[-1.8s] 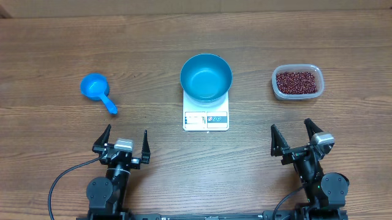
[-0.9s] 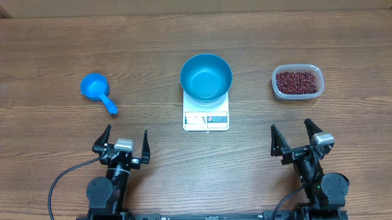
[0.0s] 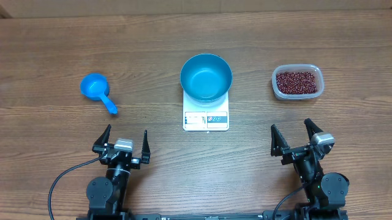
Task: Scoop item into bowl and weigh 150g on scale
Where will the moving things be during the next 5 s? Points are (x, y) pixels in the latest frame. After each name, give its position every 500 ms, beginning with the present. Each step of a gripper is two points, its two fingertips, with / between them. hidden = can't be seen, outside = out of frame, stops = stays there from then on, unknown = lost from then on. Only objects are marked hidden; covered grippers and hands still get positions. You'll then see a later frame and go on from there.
robot's left gripper: (111, 126)/(145, 131) (111, 126)/(145, 131) (111, 126)/(145, 131) (111, 126)/(145, 131) (111, 126)/(145, 131) (111, 126)/(145, 131) (111, 126)/(145, 131) (111, 126)/(145, 131) (111, 126)/(145, 131) (109, 127)/(143, 131) (101, 126)/(136, 128)

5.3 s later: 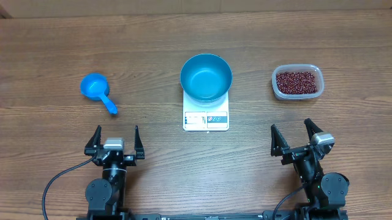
blue measuring scoop: (97, 90) (97, 90) (97, 90) (97, 90) (97, 90) (99, 90) (102, 90) (104, 86) (128, 72) (157, 67) (186, 75)
robot's left gripper: (101, 127)/(135, 127) (95, 125)/(131, 124) (97, 97)/(134, 100) (101, 65)/(137, 69) (74, 72)/(100, 70) (72, 80)/(88, 80) (87, 85)/(95, 86) (90, 88)/(91, 88) (107, 64)/(107, 64) (150, 70)/(150, 70) (168, 82)/(168, 82)
robot's right gripper: (274, 126)/(305, 120) (274, 126)/(305, 120) (274, 126)/(305, 120) (274, 126)/(305, 120) (274, 126)/(305, 120) (274, 126)/(305, 120) (274, 126)/(305, 120) (274, 126)/(305, 120) (268, 130)/(298, 120) (260, 129)/(282, 120) (248, 92)/(261, 96)

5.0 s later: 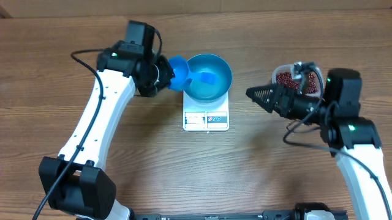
blue measuring scoop: (186, 75) (192, 89) (200, 92) (206, 94) (210, 92) (218, 88) (232, 85) (271, 77) (305, 76) (310, 81) (311, 83)
robot's left gripper: (168, 82)/(168, 82) (172, 96)/(172, 96) (183, 100)/(183, 100) (189, 102)/(189, 102) (182, 105)/(197, 97) (167, 98)/(189, 83) (157, 77)/(181, 70) (170, 85)/(188, 84) (218, 110)/(229, 113) (213, 124)/(213, 124) (211, 116)/(211, 116)
robot's right gripper: (248, 92)/(261, 96) (213, 94)/(223, 97) (213, 92)/(217, 95) (214, 91)/(217, 92) (215, 92)/(215, 92) (231, 88)/(231, 88) (233, 84)/(233, 84) (268, 71)/(268, 71) (317, 77)/(317, 77) (319, 79)/(319, 79) (321, 82)/(321, 82)

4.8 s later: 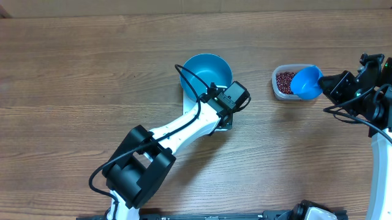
blue measuring scoop: (311, 82) (311, 83) (311, 84) (311, 85) (311, 83) (311, 83) (311, 84) (311, 84) (311, 84) (313, 86) (329, 75)
robot's left gripper: (213, 118)/(213, 118) (210, 116)/(210, 116) (210, 117)/(210, 117) (210, 118)/(210, 118) (218, 117)/(219, 117) (215, 105)/(215, 105) (181, 121)/(186, 124) (178, 124)/(192, 134) (170, 119)/(194, 137) stops
robot's right gripper: (321, 82)/(321, 82) (320, 83)/(320, 83) (320, 84)/(320, 84) (320, 84)/(320, 84) (321, 82)/(321, 82) (320, 82)/(320, 82) (320, 83)/(320, 83) (321, 83)/(321, 83) (321, 83)/(321, 83) (320, 86)/(320, 86) (345, 59)/(345, 59)

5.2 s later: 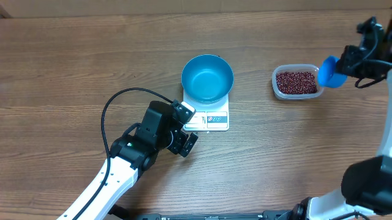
blue measuring scoop: (335, 70) (320, 74) (312, 78) (307, 80) (301, 81) (302, 80) (311, 80) (307, 75) (270, 65) (233, 61) (218, 70)
robot's right gripper: (338, 65)/(338, 65) (317, 68)/(317, 68) (307, 74)/(307, 74) (294, 79)/(294, 79) (299, 81)/(299, 81) (303, 79)/(303, 79) (317, 82)/(317, 82) (322, 78)/(322, 78) (277, 66)/(277, 66) (236, 63)/(236, 63) (218, 67)/(218, 67)

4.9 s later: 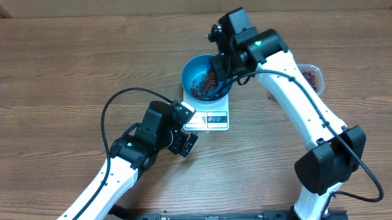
blue measuring scoop: (218, 70) hidden (227, 57) (306, 59) (310, 77) (303, 79) (295, 81) (297, 81) (301, 79) (302, 73) (302, 68)
robot's right gripper: (219, 69)/(219, 69) (210, 66)/(210, 66) (230, 58)/(230, 58) (316, 57)/(316, 57) (310, 76)/(310, 76) (303, 81)/(303, 81) (289, 85)/(289, 85) (296, 85)/(296, 85) (314, 83)/(314, 83) (319, 83)/(319, 83) (317, 73)/(317, 73)

